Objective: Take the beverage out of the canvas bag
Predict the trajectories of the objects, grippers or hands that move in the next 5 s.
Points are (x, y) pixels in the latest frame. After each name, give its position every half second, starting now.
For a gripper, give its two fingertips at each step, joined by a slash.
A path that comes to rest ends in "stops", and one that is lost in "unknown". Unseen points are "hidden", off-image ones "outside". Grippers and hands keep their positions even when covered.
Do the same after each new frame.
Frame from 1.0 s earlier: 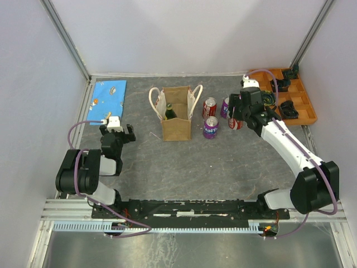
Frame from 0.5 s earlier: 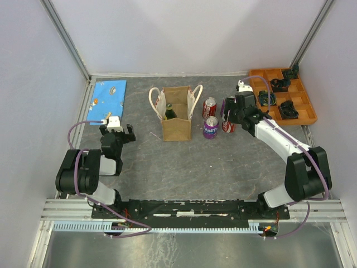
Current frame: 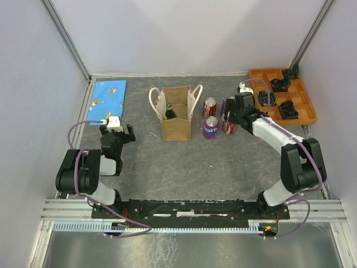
green glass bottle: (171, 116) (171, 116) (171, 116) (171, 116) (171, 116) (171, 116) (171, 114) (172, 108) (190, 72) hidden (216, 92)
robot's right gripper: (222, 116)/(238, 119) (223, 107)/(241, 109) (202, 79)/(215, 75) (173, 102)/(182, 95) (165, 109)/(173, 101) (166, 111)/(175, 103) (167, 106)/(171, 103) (166, 96)/(170, 93) (182, 66)/(188, 62) (214, 59)/(221, 56) (210, 83)/(216, 80)

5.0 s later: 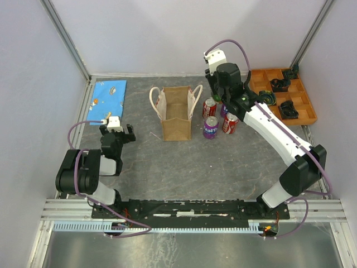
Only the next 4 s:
green glass bottle: (216, 92) (203, 103) (200, 110) (201, 115) stops
robot's right gripper: (212, 80)/(219, 78) (200, 90)/(205, 88) (195, 98)/(200, 95) (197, 106)/(202, 104) (197, 106)/(203, 104) (194, 105)/(210, 99) (223, 88)/(243, 87) (266, 92)/(286, 100) (275, 94)/(295, 104)

